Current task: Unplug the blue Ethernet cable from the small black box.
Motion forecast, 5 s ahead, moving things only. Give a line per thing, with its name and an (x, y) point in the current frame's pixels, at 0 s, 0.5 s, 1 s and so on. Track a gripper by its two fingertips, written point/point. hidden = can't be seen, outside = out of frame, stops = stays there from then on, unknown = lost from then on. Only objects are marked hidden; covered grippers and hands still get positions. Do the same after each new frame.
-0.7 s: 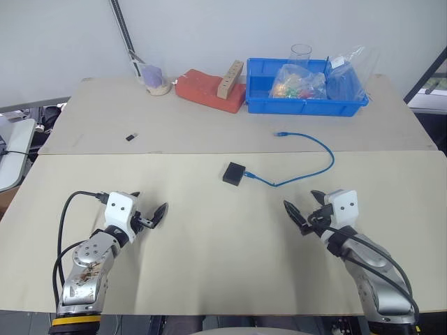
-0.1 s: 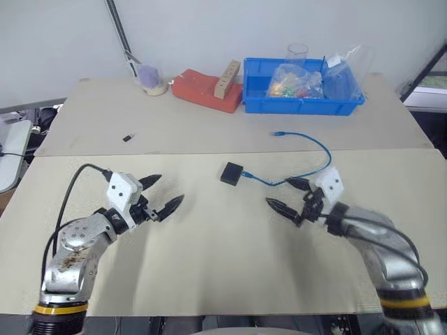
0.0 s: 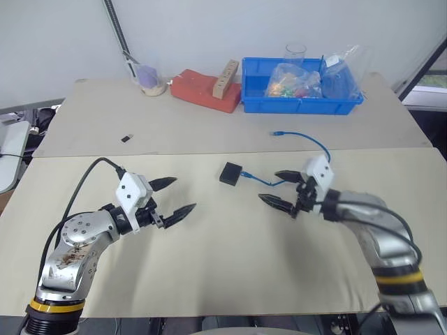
small black box: (231, 174) (231, 172) (230, 171) (223, 165) (215, 160) (211, 164) (214, 169) (215, 171) (217, 175) (218, 179) (218, 180)
blue Ethernet cable: (296, 161) (295, 161) (295, 160) (292, 154) (287, 149) (286, 149) (286, 150) (286, 151) (285, 154) (283, 156) (282, 157)
left gripper: (177, 179)/(196, 203) (179, 180)/(197, 206) (181, 181)/(198, 209) (182, 176)/(198, 194) (193, 169)/(206, 180) (210, 167)/(219, 177) (212, 172)/(220, 180) (214, 173)/(221, 182) (215, 177)/(221, 186) (216, 181)/(221, 190) (216, 181)/(222, 190)
right gripper: (274, 174)/(258, 195) (258, 171)/(247, 188) (242, 169)/(236, 181) (236, 158)/(234, 166) (229, 148)/(228, 157) (225, 151)/(225, 162) (229, 155)/(229, 172) (234, 154)/(234, 178) (234, 161)/(234, 176) (234, 168)/(233, 171) (235, 168)/(234, 173)

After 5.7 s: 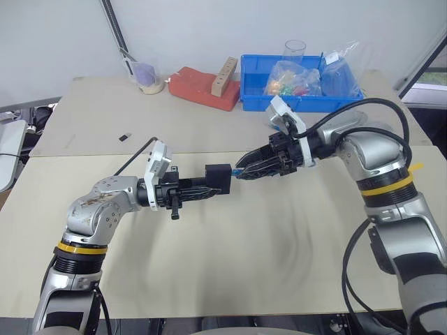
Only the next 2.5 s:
small black box: (218, 179) (214, 180) (210, 181) (208, 182) (194, 164) (200, 165)
blue Ethernet cable: (282, 156) (292, 159) (305, 164) (312, 169) (314, 171) (320, 172)
left gripper: (216, 181)/(222, 190) (212, 181)/(218, 190) (208, 182)/(213, 191) (207, 183)/(212, 192) (193, 166)/(199, 174) (198, 166)/(206, 172)
right gripper: (235, 165)/(235, 177) (252, 175)/(251, 180) (272, 182)/(270, 187) (281, 185)/(277, 204) (270, 158)/(259, 188) (272, 152)/(255, 180)

